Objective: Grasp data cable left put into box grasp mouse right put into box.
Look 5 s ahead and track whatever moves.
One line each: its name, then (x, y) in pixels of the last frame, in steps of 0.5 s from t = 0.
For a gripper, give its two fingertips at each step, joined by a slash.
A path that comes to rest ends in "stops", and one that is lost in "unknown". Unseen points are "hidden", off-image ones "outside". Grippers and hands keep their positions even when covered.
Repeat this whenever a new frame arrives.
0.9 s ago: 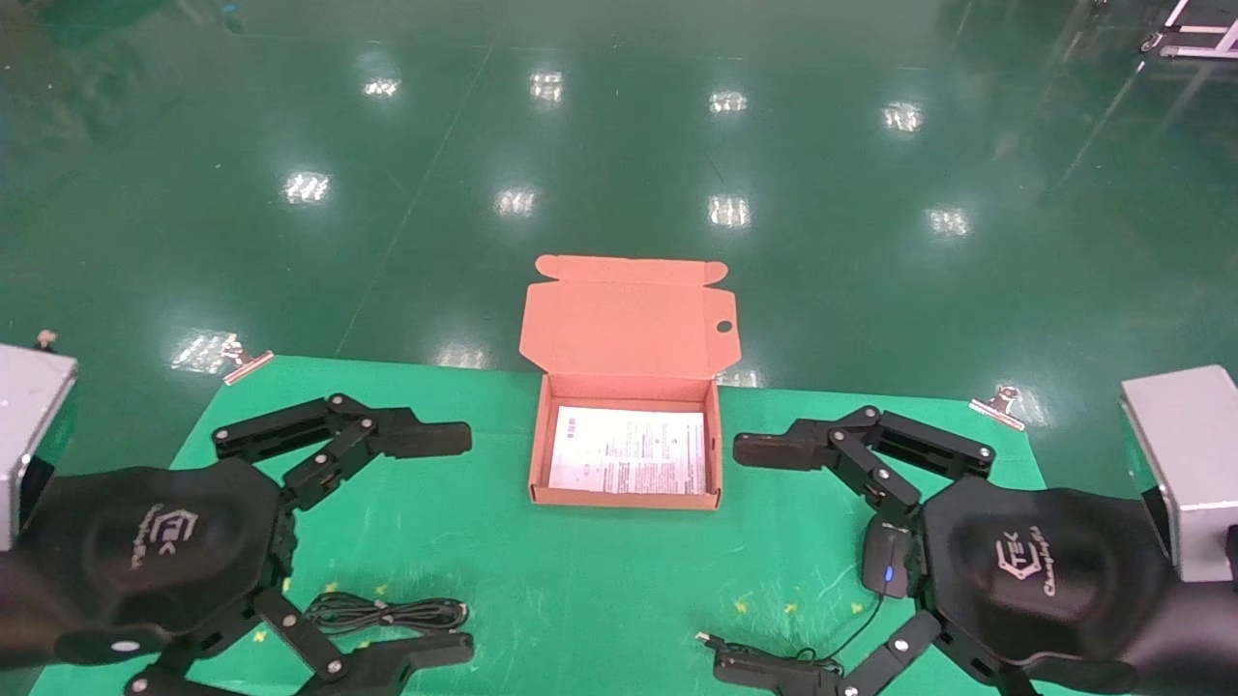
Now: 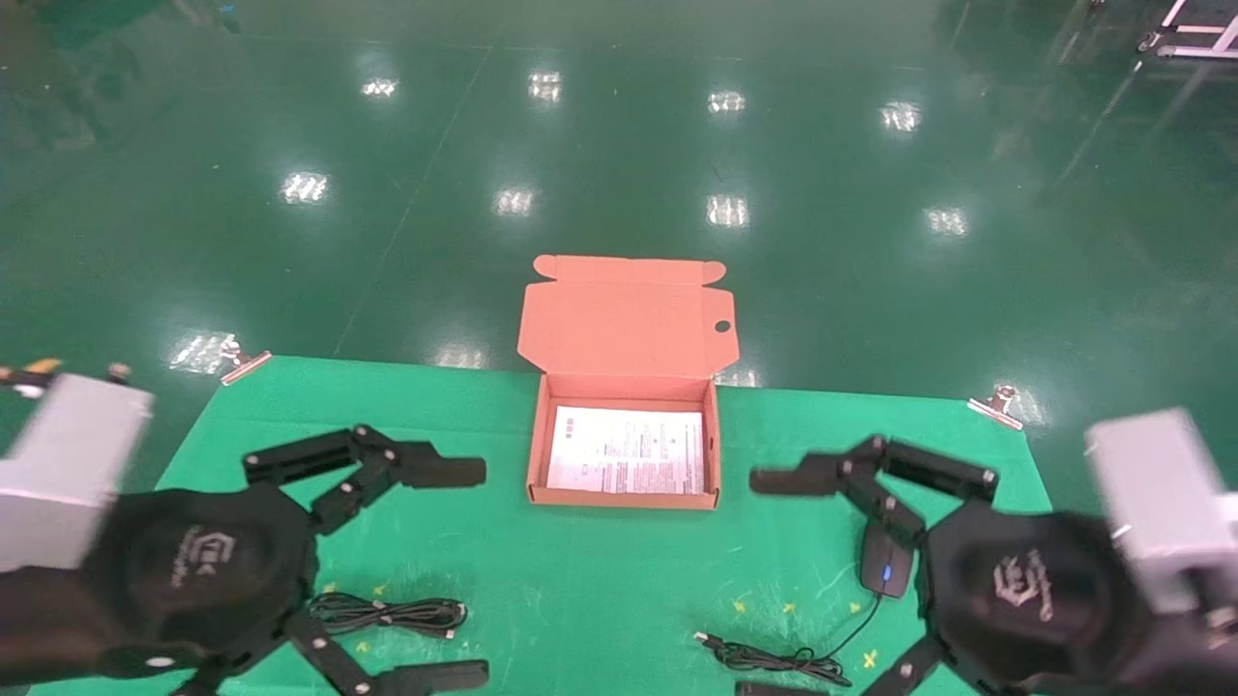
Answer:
coiled black data cable: (387, 615) (387, 615) (387, 615) (387, 615) (387, 615) (387, 615) (387, 616) (387, 618) (373, 603) (336, 488) (407, 274)
black wired mouse: (888, 555) (888, 555) (888, 555) (888, 555) (888, 555) (888, 555) (888, 555) (888, 555) (890, 553) (869, 501) (746, 313)
robot's left gripper: (472, 656)/(475, 498) (471, 685)/(482, 563) (430, 669)/(453, 575) (396, 668)/(414, 585) (390, 663)/(392, 587) (387, 663)/(386, 589) (387, 660)/(386, 592) (391, 651)/(390, 603) (380, 635)/(380, 616) (342, 487)/(342, 478) (421, 268)/(419, 258)
robot's right gripper: (763, 678)/(764, 521) outside/(810, 591) (934, 694)/(878, 606) outside/(845, 619) outside/(807, 631) outside/(803, 631) outside/(803, 634) (813, 694)/(803, 647) (822, 670)/(819, 652) (853, 473)/(853, 466) (719, 194)/(722, 187)

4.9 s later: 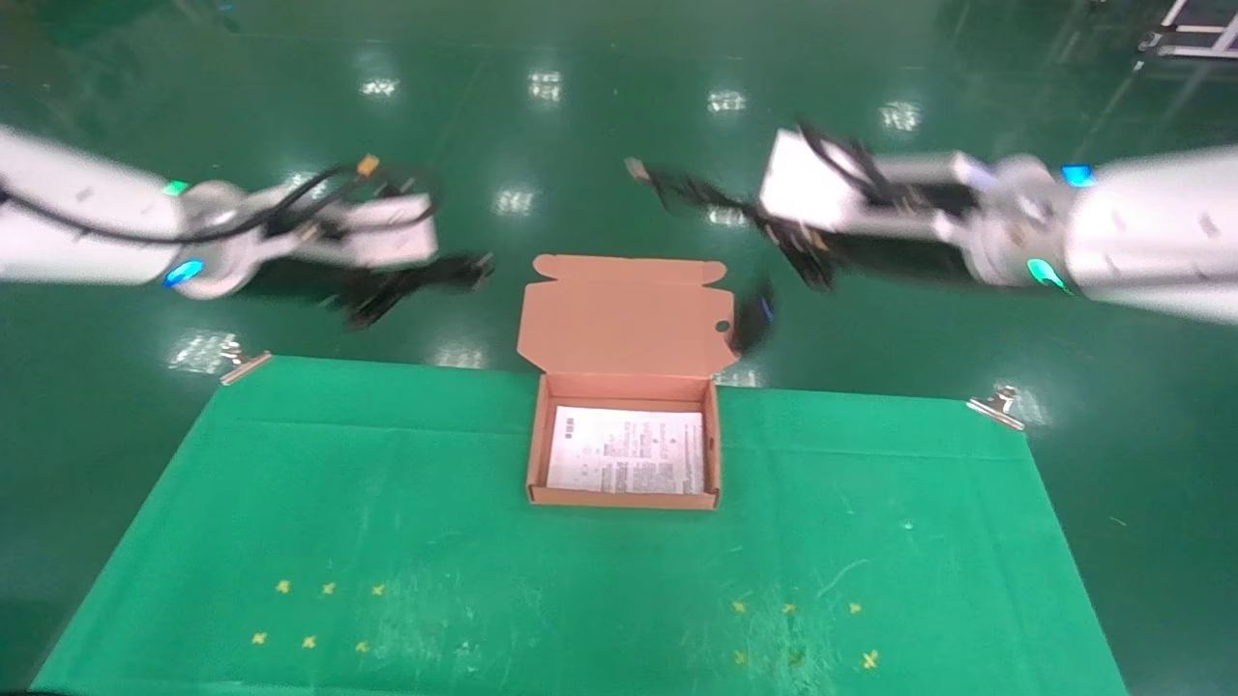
coiled black data cable: (404, 282) (417, 239) (401, 231) (347, 276) (350, 276) (350, 276) (417, 294) (527, 325) (623, 381) (623, 408) (620, 430)
black wired mouse: (752, 317) (719, 295) (678, 315) (623, 401) (578, 434) (585, 436) (591, 440) stops
robot's left gripper: (404, 303)/(403, 293) (447, 199)/(445, 188) (397, 252)/(395, 242) (343, 288)/(342, 278) (343, 289)/(341, 279) (343, 289)/(341, 279) (390, 306)/(390, 296) (520, 331)/(520, 322) (606, 381)/(607, 372) (612, 409)/(613, 400) (609, 399)/(610, 386)
robot's right gripper: (753, 235)/(755, 228) (650, 126)/(652, 119) (632, 218)/(634, 211) (582, 319)/(584, 313) (603, 402)/(605, 397) (621, 407)/(623, 401) (634, 386)/(640, 371) (715, 337)/(734, 296) (793, 343)/(825, 278) (810, 350)/(847, 276) (807, 341)/(845, 265)

